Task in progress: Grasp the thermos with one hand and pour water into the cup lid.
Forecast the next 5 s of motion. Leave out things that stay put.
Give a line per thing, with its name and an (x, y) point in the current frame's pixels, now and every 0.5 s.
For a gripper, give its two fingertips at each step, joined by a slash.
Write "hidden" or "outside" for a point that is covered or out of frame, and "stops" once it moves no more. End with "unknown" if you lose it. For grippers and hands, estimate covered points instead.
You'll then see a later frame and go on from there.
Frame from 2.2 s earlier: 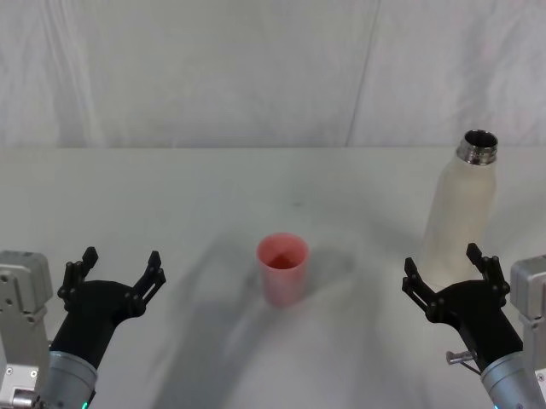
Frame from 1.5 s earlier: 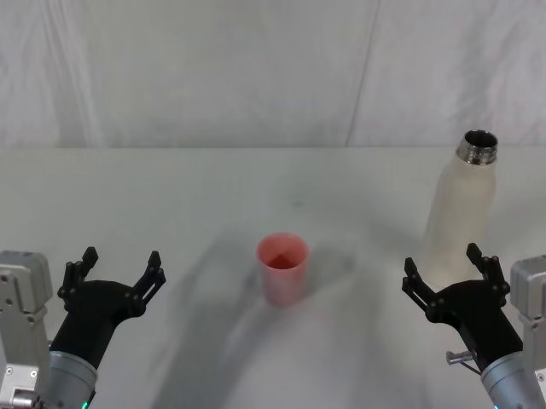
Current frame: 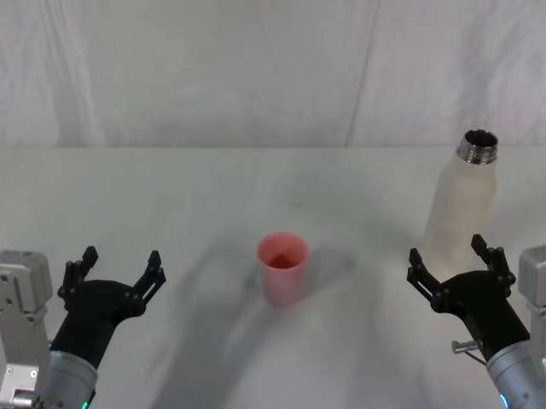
robot's right gripper: (413, 251)/(473, 240) (420, 246)/(478, 237) (421, 242)/(479, 234) (421, 243)/(479, 235) (433, 238)/(491, 232) (443, 233)/(499, 229) (436, 225)/(491, 220) (432, 219)/(487, 213) (427, 215)/(481, 209) stops

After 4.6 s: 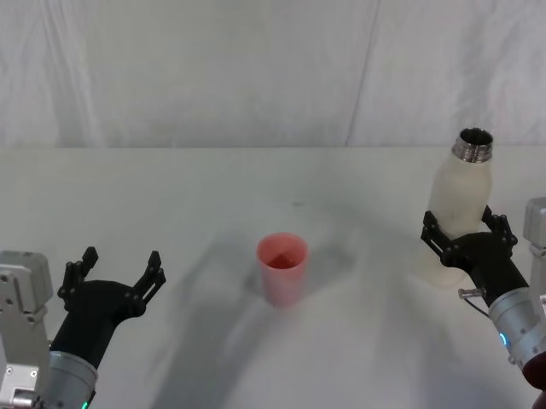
white thermos bottle: (456, 211) (464, 202) (466, 194) (447, 191) (428, 188) (409, 187) (391, 196) (373, 205) (373, 213) (378, 214) (379, 214)
robot's right gripper: (428, 214)/(479, 208) (428, 215)/(479, 209) (443, 197)/(496, 189) (434, 193)/(488, 175) (409, 191)/(460, 159) (382, 203)/(427, 164) (367, 216)/(404, 172) (357, 227)/(385, 181) (359, 239)/(379, 192) (366, 238)/(384, 191) (366, 237)/(383, 191)

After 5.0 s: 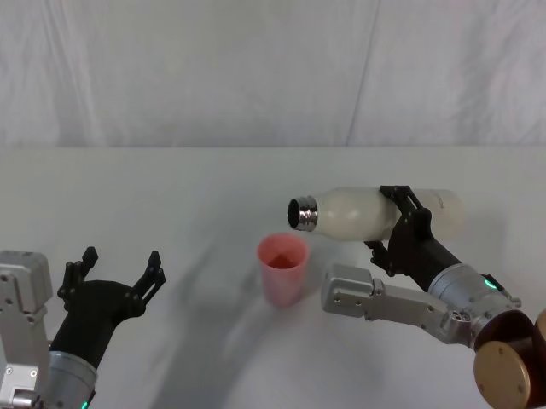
white thermos bottle: (379, 214) (379, 214) (375, 209) (376, 209) (376, 208) (378, 203) (380, 198) (381, 195) stops
robot's right gripper: (366, 237)/(383, 191) (366, 238)/(383, 191) (364, 233)/(378, 186) (365, 233)/(375, 187) (367, 232)/(374, 186) (368, 229)/(375, 183) (370, 222)/(377, 176) (371, 220)/(377, 173) stops

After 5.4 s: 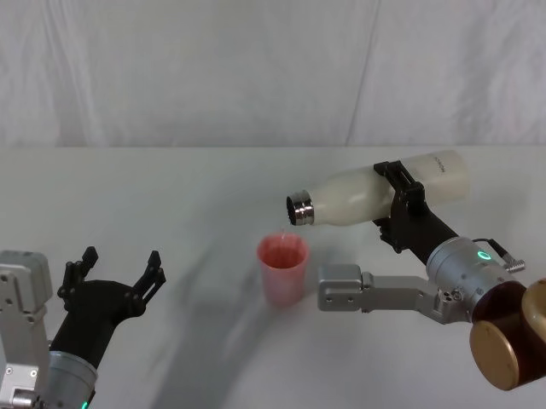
white thermos bottle: (382, 190) (383, 190) (384, 189) (385, 188) (384, 186) (373, 184) (370, 180) (384, 173) (393, 174) (400, 177) (407, 176)
robot's right gripper: (372, 215)/(378, 169) (374, 215)/(379, 169) (375, 215)/(379, 168) (376, 213)/(381, 167) (376, 213)/(382, 167) (362, 210)/(373, 162) (354, 204)/(377, 157) (360, 197)/(396, 154) (372, 193)/(417, 155) (377, 193)/(423, 157) (377, 192)/(424, 157)

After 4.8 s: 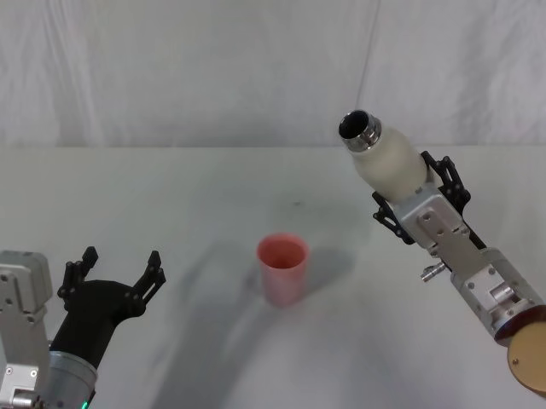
white thermos bottle: (401, 177) (416, 173) (440, 176) (449, 193) (445, 204) (447, 207) (448, 208) (450, 210) stops
robot's right gripper: (376, 193)/(422, 157) (390, 184)/(443, 156) (412, 187)/(467, 171) (420, 198)/(475, 189) (418, 209)/(471, 200) (420, 213)/(473, 204) (420, 212)/(472, 205) (422, 214)/(475, 207) stops

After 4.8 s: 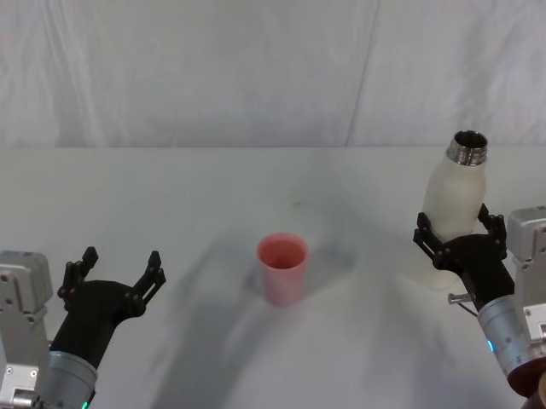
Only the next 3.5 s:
robot's right gripper: (421, 215)/(476, 207) (423, 217)/(479, 210) (427, 221)/(483, 214) (431, 237)/(489, 227) (415, 258)/(473, 244) (381, 274)/(438, 253) (378, 281)/(434, 260) (379, 281)/(435, 260)

